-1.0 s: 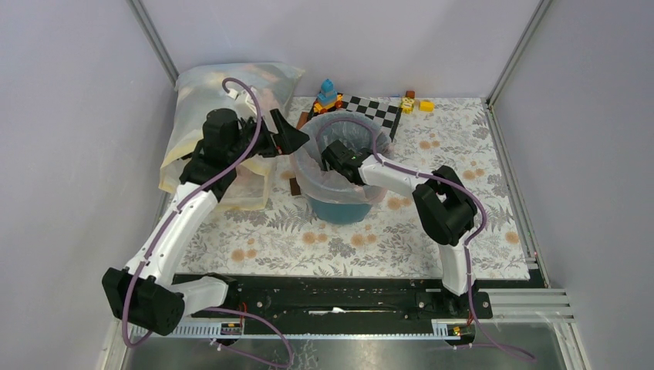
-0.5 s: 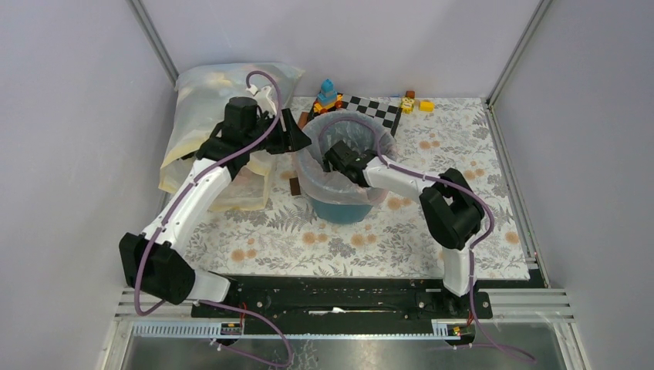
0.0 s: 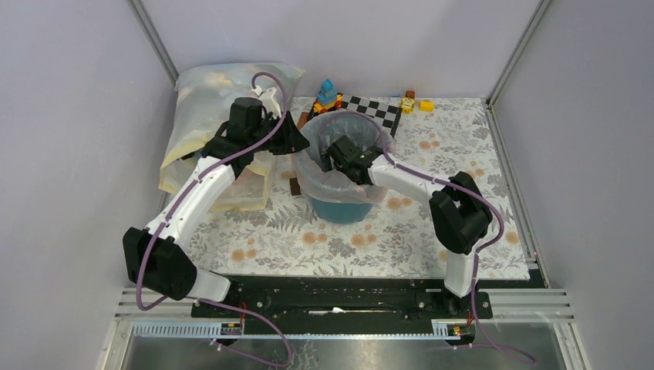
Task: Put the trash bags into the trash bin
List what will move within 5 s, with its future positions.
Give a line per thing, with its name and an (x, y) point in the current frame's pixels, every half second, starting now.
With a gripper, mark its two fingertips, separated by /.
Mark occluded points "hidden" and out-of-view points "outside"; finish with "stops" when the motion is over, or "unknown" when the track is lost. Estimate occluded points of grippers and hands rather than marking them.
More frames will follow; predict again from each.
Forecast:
teal bin with translucent pink liner: (342, 167) (342, 167) (342, 167) (342, 167) (342, 161) (345, 153) (356, 140) stops
robot's left gripper: (302, 144)/(309, 143) (301, 141)/(311, 141) (283, 134)/(309, 133) (263, 150)/(290, 148) (261, 155)/(288, 153) (262, 153)/(289, 150) (265, 157)/(291, 154) (266, 164)/(292, 161) (283, 190)/(305, 188) (281, 193)/(304, 194) (250, 187)/(277, 186)
robot's right gripper: (346, 199)/(346, 199) (342, 159)/(346, 157) (360, 136)/(388, 126) (385, 139)/(403, 135) (385, 141)/(387, 140) (389, 125)/(391, 124) (391, 118)/(410, 117) (402, 115)/(433, 114) (410, 177)/(439, 178) (413, 197)/(441, 197) (419, 195)/(448, 194)

